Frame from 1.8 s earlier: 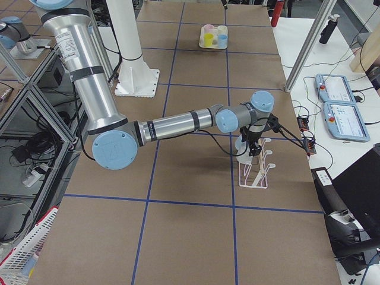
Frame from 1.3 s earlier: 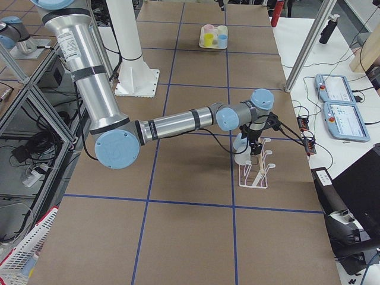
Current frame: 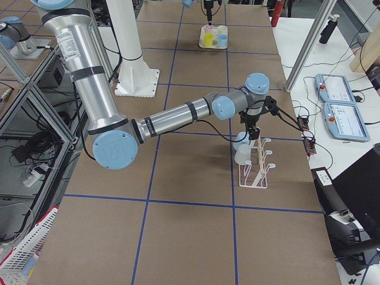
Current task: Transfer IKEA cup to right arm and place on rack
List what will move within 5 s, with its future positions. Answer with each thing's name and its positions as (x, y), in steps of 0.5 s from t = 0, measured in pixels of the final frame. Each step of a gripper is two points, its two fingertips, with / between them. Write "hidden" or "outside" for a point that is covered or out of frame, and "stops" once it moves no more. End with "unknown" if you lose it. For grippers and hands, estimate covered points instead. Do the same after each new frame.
pink cup: (208, 30) (208, 30) (210, 26) (214, 20) (217, 14) (212, 18) (204, 25) (196, 31) (200, 23) (204, 15) (205, 12)
robot's left gripper: (207, 22)/(208, 26) (207, 25)/(207, 28) (206, 26)/(206, 26) (210, 12)/(210, 12) (215, 9)/(215, 9) (209, 24)/(210, 23) (197, 31)/(197, 31) (192, 31)/(192, 31) (193, 25)/(194, 25) (197, 16)/(198, 16) (199, 13)/(199, 12)
robot's right gripper: (243, 123)/(250, 138) (242, 124)/(250, 139) (241, 123)/(249, 138) (241, 119)/(248, 134) (234, 100)/(239, 115) (220, 68)/(220, 84) (214, 44)/(212, 61) (210, 25)/(207, 43) (204, 20)/(202, 38) (200, 15)/(199, 33) (198, 9)/(196, 27)

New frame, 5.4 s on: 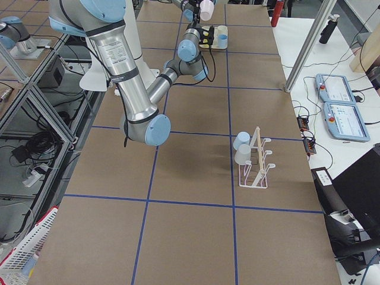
pink cup: (206, 10) (204, 12) (203, 12) (202, 12) (201, 13) (200, 13) (199, 14) (198, 14) (203, 23) (214, 43) (223, 73)
robot's left gripper: (199, 10)/(199, 10) (197, 12)/(197, 12) (195, 12)/(196, 12) (194, 12)/(195, 12) (193, 12)/(193, 12) (192, 13)/(193, 13) (191, 14)/(192, 14) (187, 14)/(195, 14) (182, 15)/(198, 13) (193, 25)/(205, 18) (208, 28)/(217, 20)
robot's right gripper: (199, 10)/(198, 27) (200, 9)/(199, 26) (200, 10)/(199, 27) (200, 9)/(199, 26) (200, 9)/(199, 26) (200, 9)/(199, 25) (199, 11)/(199, 23) (199, 10)/(198, 23) (200, 12)/(200, 24) (209, 37)/(210, 49) (227, 64)/(230, 77)

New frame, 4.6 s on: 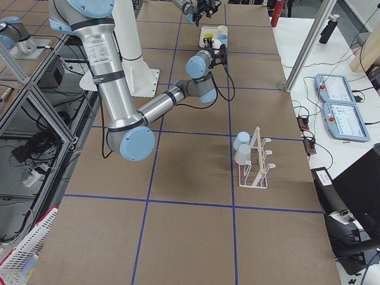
pink cup: (216, 47) (225, 80) (235, 114) (241, 138) (244, 154) (245, 162) (245, 163) (245, 163) (245, 162) (247, 168) (247, 168)
robot's left gripper: (196, 26)/(208, 19) (211, 28)/(219, 20) (222, 24)/(228, 17) (228, 18)/(233, 14) (232, 12)/(235, 11) (229, 10)/(231, 12) (228, 10)/(230, 13) (228, 10)/(229, 13) (228, 10)/(229, 13) (224, 12)/(226, 15) (221, 13)/(222, 17)
robot's right gripper: (212, 42)/(214, 55) (230, 70)/(232, 84) (232, 106)/(235, 119) (234, 132)/(238, 145) (239, 146)/(244, 159) (252, 155)/(256, 169) (249, 154)/(253, 168) (248, 155)/(251, 168) (247, 154)/(251, 166) (246, 150)/(251, 167) (247, 147)/(252, 165)

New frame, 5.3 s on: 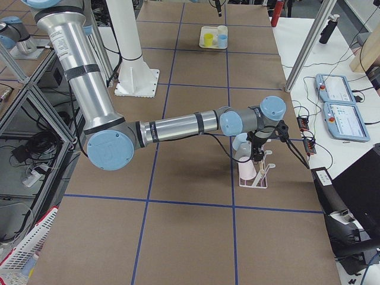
cream cup: (222, 31) (222, 31) (222, 31) (223, 30) (223, 29) (223, 28) (220, 29) (217, 30) (214, 31) (209, 29) (205, 27)
robot's left gripper: (217, 13)/(219, 18) (217, 19)/(218, 23) (219, 21)/(221, 26) (218, 26)/(220, 30) (219, 29)/(219, 31) (222, 21)/(222, 21) (224, 5)/(224, 5) (219, 12)/(219, 12) (207, 32)/(207, 32) (197, 34)/(197, 34) (196, 30)/(196, 30)
robot's right gripper: (248, 140)/(253, 158) (248, 127)/(251, 145) (245, 125)/(248, 143) (243, 126)/(246, 144) (243, 126)/(246, 144) (243, 126)/(245, 143) (241, 120)/(244, 137) (231, 96)/(232, 113) (224, 69)/(222, 87) (216, 49)/(215, 67) (203, 34)/(204, 52)

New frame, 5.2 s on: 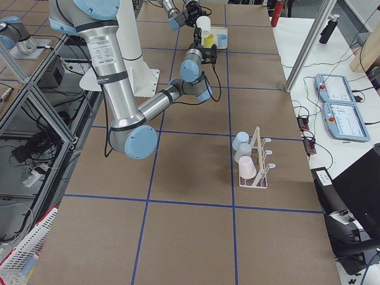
cream cup: (203, 26) (201, 25) (198, 24) (197, 23) (197, 24) (197, 24) (199, 27) (202, 32) (221, 67) (238, 87) (255, 106)
robot's left gripper: (197, 29)/(197, 29) (195, 27)/(196, 27) (191, 27)/(192, 27) (189, 28)/(190, 28) (189, 28)/(190, 28) (189, 28)/(190, 28) (188, 29)/(192, 27) (191, 26)/(204, 17) (208, 31)/(216, 22) (220, 27)/(226, 25) (222, 23)/(226, 26)
robot's right gripper: (200, 31)/(201, 48) (199, 22)/(199, 38) (201, 20)/(200, 36) (201, 19)/(200, 35) (200, 19)/(199, 34) (199, 19)/(199, 34) (199, 20)/(199, 32) (204, 28)/(204, 40) (221, 60)/(223, 73) (240, 84)/(244, 97) (256, 100)/(262, 111)

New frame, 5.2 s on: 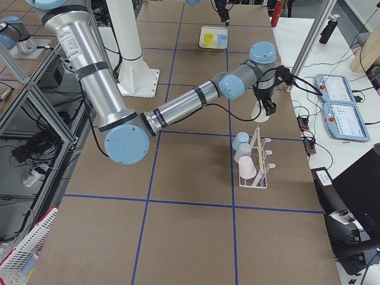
cream cup: (260, 112) (265, 119) (271, 126) (273, 131) (271, 135) (268, 140) (267, 143) (267, 145) stops
robot's left gripper: (222, 23)/(226, 26) (222, 23)/(226, 27) (222, 24)/(226, 27) (221, 24)/(226, 27) (221, 24)/(225, 27) (219, 23)/(223, 27) (210, 23)/(213, 29) (206, 28)/(208, 34) (205, 31)/(207, 37) (203, 36)/(204, 38) (204, 34)/(204, 34)
robot's right gripper: (261, 104)/(268, 114) (270, 120)/(278, 130) (273, 125)/(280, 135) (275, 125)/(282, 135) (272, 129)/(279, 139) (267, 135)/(274, 145) (265, 135)/(273, 147) (268, 128)/(277, 142) (270, 116)/(279, 131) (255, 113)/(262, 129) (249, 105)/(256, 121)

